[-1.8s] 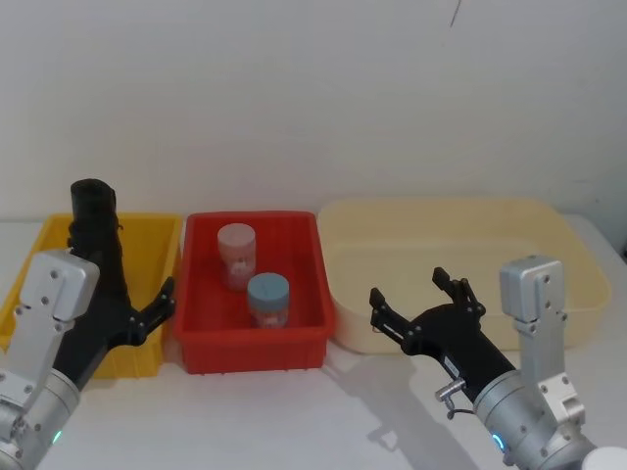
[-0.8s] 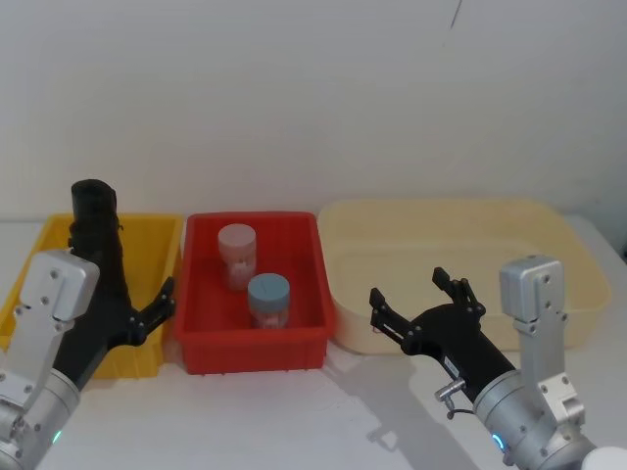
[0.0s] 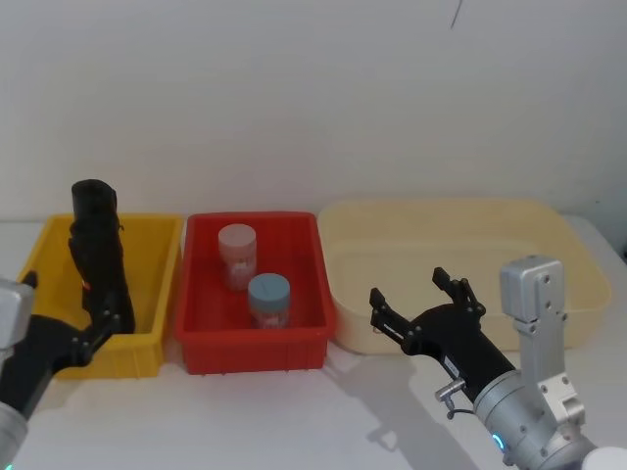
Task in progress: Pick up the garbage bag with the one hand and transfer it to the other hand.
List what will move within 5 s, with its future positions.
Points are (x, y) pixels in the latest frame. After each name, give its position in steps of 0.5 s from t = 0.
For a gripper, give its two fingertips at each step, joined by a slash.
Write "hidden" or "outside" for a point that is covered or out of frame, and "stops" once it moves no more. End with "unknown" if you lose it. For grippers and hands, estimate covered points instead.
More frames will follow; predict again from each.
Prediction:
black garbage bag roll: (103, 280) (103, 280) (103, 280) (103, 280) (103, 280) (104, 279) (104, 277) (106, 256) (123, 201) (185, 173) (258, 176)
robot's left gripper: (45, 270)/(121, 293) (15, 277)/(92, 294) (33, 266)/(104, 280) (55, 250)/(123, 265) (64, 239)/(129, 253) (75, 233)/(138, 246) (89, 230)/(129, 238) (87, 207)/(115, 212) (107, 145)/(132, 153) (174, 112)/(197, 124) (264, 118)/(283, 131)

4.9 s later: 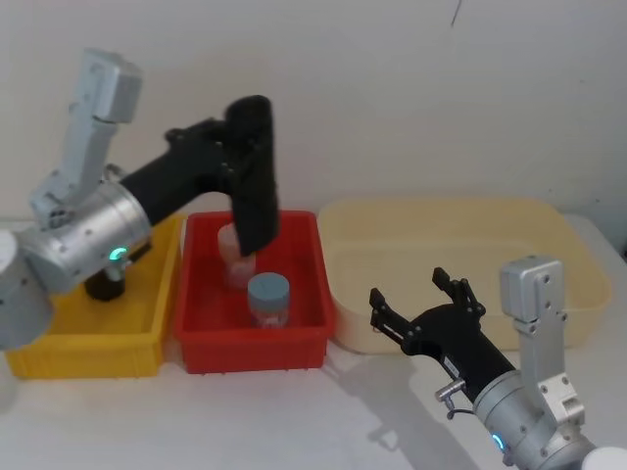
black garbage bag roll: (252, 173) (284, 185) (317, 197) (350, 209) stops
robot's left gripper: (245, 114)/(266, 127) (318, 135)/(337, 147) (341, 145)/(359, 157) (349, 149)/(366, 161) stops
robot's right gripper: (372, 288)/(433, 267) (372, 288)/(433, 267) (372, 288)/(433, 267) (368, 284)/(430, 261) (341, 265)/(403, 238) (330, 259)/(390, 236) (326, 251)/(384, 231) (317, 247)/(374, 228) (314, 245)/(372, 221) (324, 236)/(370, 216) (331, 234)/(364, 220)

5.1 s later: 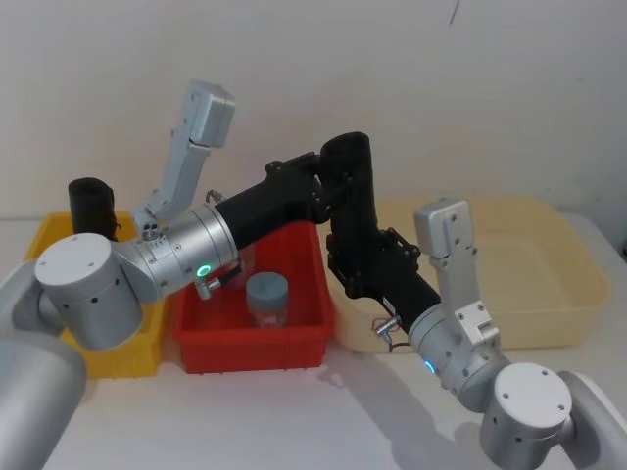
black garbage bag roll: (353, 211) (381, 194) (409, 178) (450, 217) (479, 245) (489, 255) (500, 265) stops
robot's left gripper: (352, 151)/(369, 163) (344, 144)/(380, 169) (338, 142)/(384, 173) (338, 142)/(384, 173) (338, 142)/(384, 173) (332, 139)/(378, 170) (281, 123)/(334, 153) (195, 111)/(259, 140) (113, 118)/(187, 144) (83, 122)/(160, 147) (74, 123)/(153, 147)
robot's right gripper: (331, 234)/(364, 220) (337, 233)/(369, 220) (376, 206)/(409, 199) (447, 168)/(492, 166) (482, 142)/(546, 138) (462, 110)/(530, 98) (397, 140)/(461, 121) (340, 184)/(401, 161) (296, 215)/(355, 188) (251, 260)/(306, 223) (241, 282)/(292, 244)

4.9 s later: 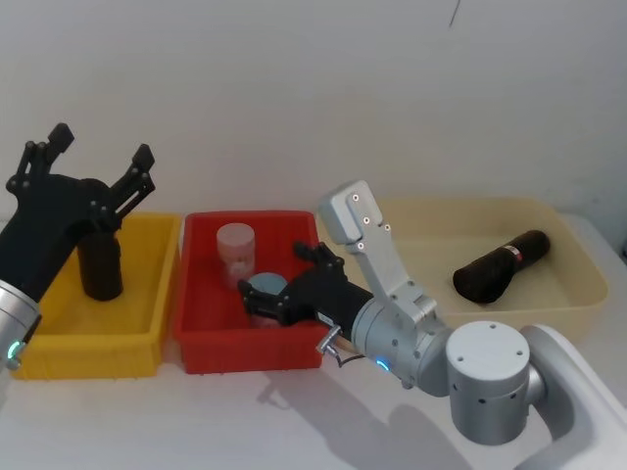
clear jar with blue lid: (268, 301) (268, 301) (268, 301) (268, 301) (268, 301) (268, 301) (267, 299) (270, 274) (297, 220) (350, 182) (371, 215)
robot's right gripper: (241, 280)/(293, 242) (240, 290)/(290, 253) (235, 296)/(284, 259) (238, 289)/(287, 254) (244, 286)/(293, 253) (239, 297)/(287, 262) (240, 297)/(277, 271) (245, 277)/(278, 256) (269, 197)/(305, 181) (335, 145)/(374, 133) (357, 182)/(403, 163)

